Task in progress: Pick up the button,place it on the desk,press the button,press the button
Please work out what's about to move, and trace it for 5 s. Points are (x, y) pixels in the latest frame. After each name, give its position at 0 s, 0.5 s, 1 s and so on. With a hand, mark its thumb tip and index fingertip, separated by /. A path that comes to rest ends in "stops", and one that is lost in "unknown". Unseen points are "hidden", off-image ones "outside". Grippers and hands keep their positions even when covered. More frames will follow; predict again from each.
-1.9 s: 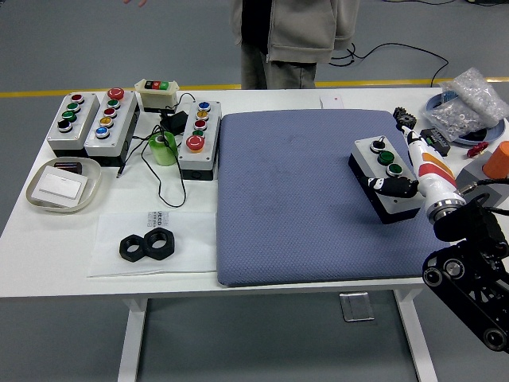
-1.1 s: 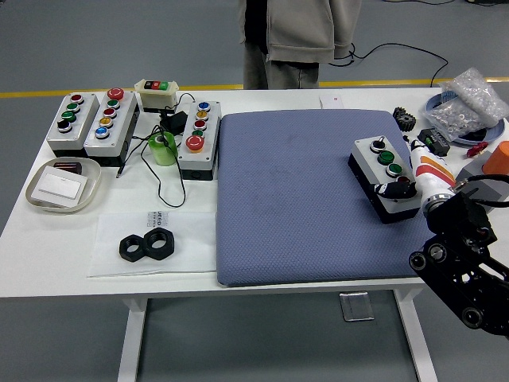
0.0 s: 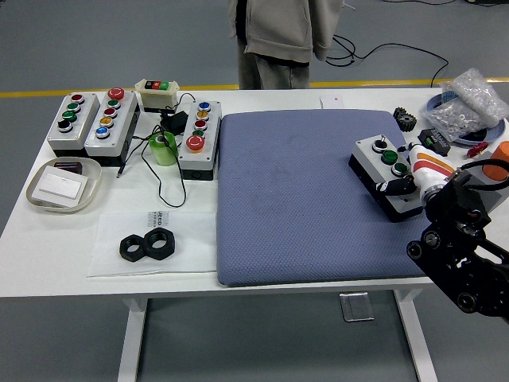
grey button box with selector, two green buttons and one red button: (387, 178) (390, 180) (373, 175) (344, 185) (337, 198) (338, 208) (343, 216) (347, 218) stops
right robot hand: (375, 188)/(398, 150) (383, 193)/(400, 152) (371, 191)/(378, 145) (352, 204)/(338, 155) (346, 216)/(332, 174) (345, 225)/(333, 188) (352, 230)/(342, 195) (358, 232)/(341, 191) (365, 228)/(334, 184) (370, 227)/(334, 180) (389, 183)/(372, 124)
human hand on the left: outside outside outside outside outside outside outside (247, 42)/(246, 53) (255, 36)/(253, 46) (259, 25)/(254, 39) (231, 23)/(228, 29)

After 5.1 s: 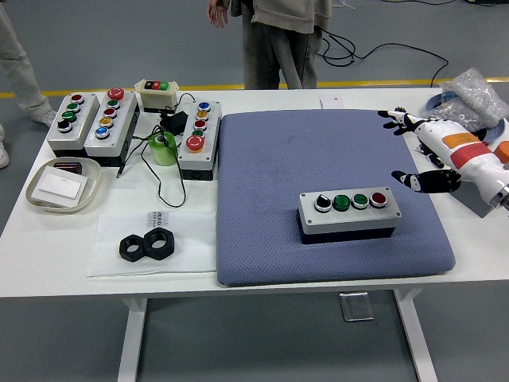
right robot hand: (393, 174)/(379, 113) (402, 195)/(386, 170) (393, 214)/(375, 192) (395, 221)/(378, 196) (389, 215)/(372, 193) (374, 218)/(356, 196) (373, 221)/(356, 198) (373, 227)/(356, 204) (376, 227)/(358, 203) (380, 223)/(362, 200) (379, 221)/(360, 199)
human hand on the left: (226, 22)/(223, 27) (225, 25)/(222, 31) (227, 33)/(225, 40) (224, 34)/(222, 41) stops

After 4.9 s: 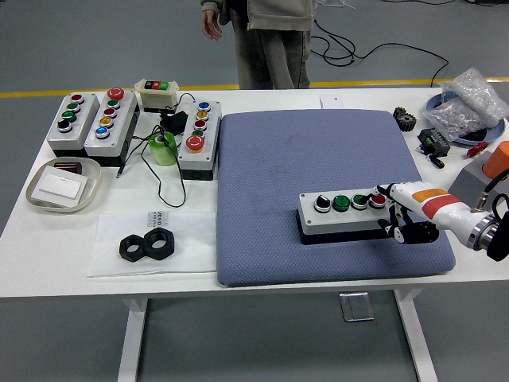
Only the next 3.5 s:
right robot hand: (379, 221)/(360, 199) (379, 218)/(361, 197) (379, 223)/(361, 200) (382, 212)/(363, 186) (378, 206)/(357, 164) (354, 224)/(335, 160) (344, 234)/(321, 174) (351, 232)/(328, 182)

